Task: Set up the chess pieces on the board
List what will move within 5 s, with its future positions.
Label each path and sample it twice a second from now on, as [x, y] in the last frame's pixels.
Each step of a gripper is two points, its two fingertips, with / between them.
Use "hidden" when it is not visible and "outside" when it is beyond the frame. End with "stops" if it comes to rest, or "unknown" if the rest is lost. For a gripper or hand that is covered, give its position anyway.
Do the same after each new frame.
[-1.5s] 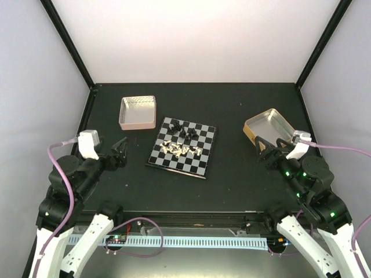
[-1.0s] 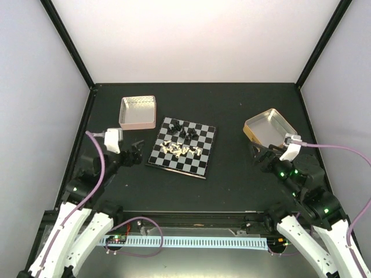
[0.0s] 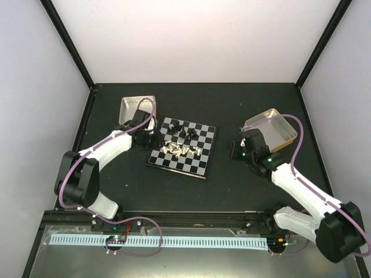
white chess piece: [167, 142] [167, 142] [167, 142] [167, 142] [167, 142] [167, 142] [178, 143] [188, 149] [191, 151] hidden hidden
left gripper: [162, 141]/[161, 146] [165, 141]/[163, 145] [167, 141]/[165, 145] [168, 141]/[166, 144] [168, 141]/[166, 144] [168, 141]/[166, 144] [178, 141]/[177, 145] [188, 148]/[187, 153] [186, 148]/[186, 155] [170, 144]/[170, 153] [159, 140]/[160, 150]
right gripper: [230, 151]/[231, 145] [228, 150]/[229, 144] [225, 149]/[226, 143] [224, 148]/[225, 143] [224, 148]/[225, 143] [219, 147]/[220, 142] [196, 146]/[197, 141] [190, 149]/[190, 145] [192, 151]/[192, 148] [189, 162]/[191, 159] [185, 167]/[188, 165]

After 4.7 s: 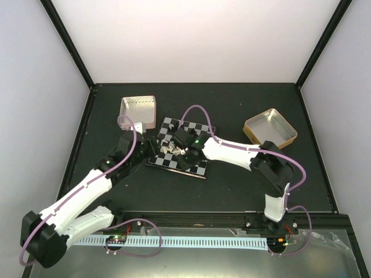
right gripper: [185, 169]/[187, 166] [186, 166]/[188, 163] [187, 163]/[190, 160] [188, 160]/[191, 157] [190, 166]/[194, 164] [189, 169]/[192, 166] [192, 165]/[194, 162] [196, 158]/[199, 153] stops

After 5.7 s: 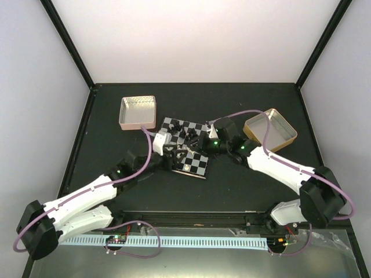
white chess rook: [190, 149] hidden [184, 147] hidden hidden hidden hidden hidden [153, 159] stops
left gripper: [183, 147]/[187, 153] [187, 145]/[190, 152] [186, 146]/[187, 149] [168, 154]/[168, 158] [158, 158]/[158, 161] [155, 157]/[154, 161] [154, 157]/[153, 161] [155, 155]/[154, 162] [151, 149]/[151, 157] [148, 137]/[147, 145] [146, 128]/[147, 135]
right gripper: [189, 148]/[189, 145] [183, 148]/[183, 145] [184, 148]/[184, 143] [199, 143]/[199, 138] [204, 142]/[205, 137] [204, 145]/[205, 140] [203, 145]/[205, 140] [203, 145]/[205, 140] [206, 147]/[207, 141] [200, 149]/[202, 144] [197, 149]/[199, 145]

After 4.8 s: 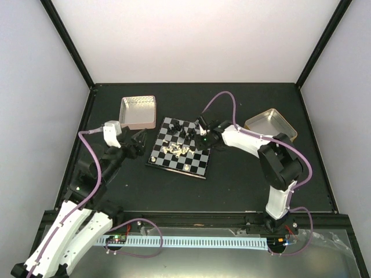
white chess pawn: hidden hidden hidden hidden hidden [185, 137] hidden hidden [169, 139] hidden [156, 153]
left gripper: [146, 130]/[147, 137] [147, 124]/[148, 131] [148, 123]/[148, 130] [161, 132]/[163, 139] [162, 133]/[162, 140] [173, 130]/[173, 136] [182, 133]/[182, 137] [183, 135]/[183, 138] [170, 137]/[169, 139] [157, 148]/[156, 150] [157, 150]/[155, 153]
right gripper: [197, 149]/[199, 145] [197, 149]/[199, 145] [197, 148]/[199, 145] [197, 148]/[199, 145] [193, 149]/[195, 146] [187, 141]/[188, 139] [182, 139]/[183, 137] [181, 140]/[182, 136] [188, 145]/[188, 139] [195, 145]/[195, 140] [195, 147]/[195, 141]

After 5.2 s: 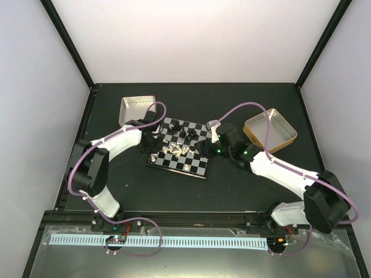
white chess piece: [191, 152] [191, 152] [191, 152] hidden hidden hidden hidden hidden [182, 139] stops
left gripper: [157, 151]/[155, 154] [157, 151]/[155, 154] [158, 147]/[156, 152] [156, 136]/[155, 142] [154, 130]/[154, 137] [155, 127]/[155, 134] [156, 128]/[156, 135] [159, 129]/[159, 136] [171, 138]/[171, 144] [180, 135]/[179, 140] [182, 138]/[181, 140]
right gripper: [195, 148]/[195, 142] [194, 147]/[195, 141] [194, 146]/[194, 140] [192, 150]/[193, 145] [191, 155]/[194, 150] [190, 154]/[193, 150] [190, 153]/[193, 150] [191, 151]/[192, 148] [183, 142]/[184, 139] stops

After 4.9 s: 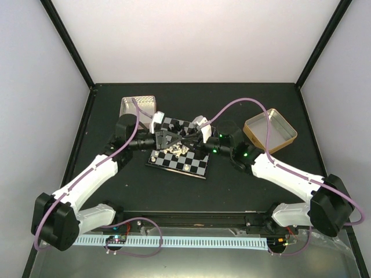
white chess piece: [180, 141] [184, 140] [193, 148] hidden hidden hidden hidden hidden [202, 171] stops
left gripper: [181, 138]/[181, 140] [183, 138]/[182, 140] [193, 146]/[191, 149] [202, 164]/[200, 167] [203, 168]/[201, 171] [203, 168]/[201, 172] [204, 168]/[201, 172] [202, 162]/[199, 168] [198, 150]/[196, 157] [177, 145]/[176, 153] [165, 148]/[164, 156]
right gripper: [181, 142]/[181, 138] [185, 144]/[186, 137] [212, 136]/[212, 131] [231, 144]/[231, 139] [234, 150]/[234, 145] [234, 152]/[234, 147] [234, 153]/[234, 148] [229, 153]/[230, 148] [219, 151]/[220, 146] [196, 149]/[197, 143] [182, 151]/[184, 146]

